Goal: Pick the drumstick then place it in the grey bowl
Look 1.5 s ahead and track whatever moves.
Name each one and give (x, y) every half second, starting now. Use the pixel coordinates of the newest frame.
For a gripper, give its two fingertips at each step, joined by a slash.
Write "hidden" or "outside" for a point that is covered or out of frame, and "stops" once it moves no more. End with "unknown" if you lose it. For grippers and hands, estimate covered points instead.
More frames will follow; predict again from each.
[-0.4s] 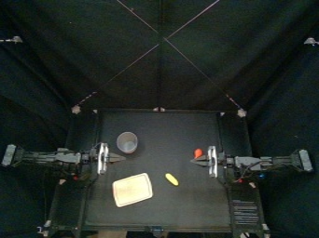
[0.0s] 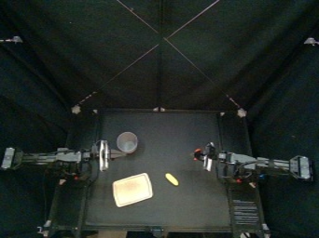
right gripper: (190, 155)/(190, 155) (198, 155)/(198, 155) (200, 156)/(200, 156) (198, 151)/(202, 160)

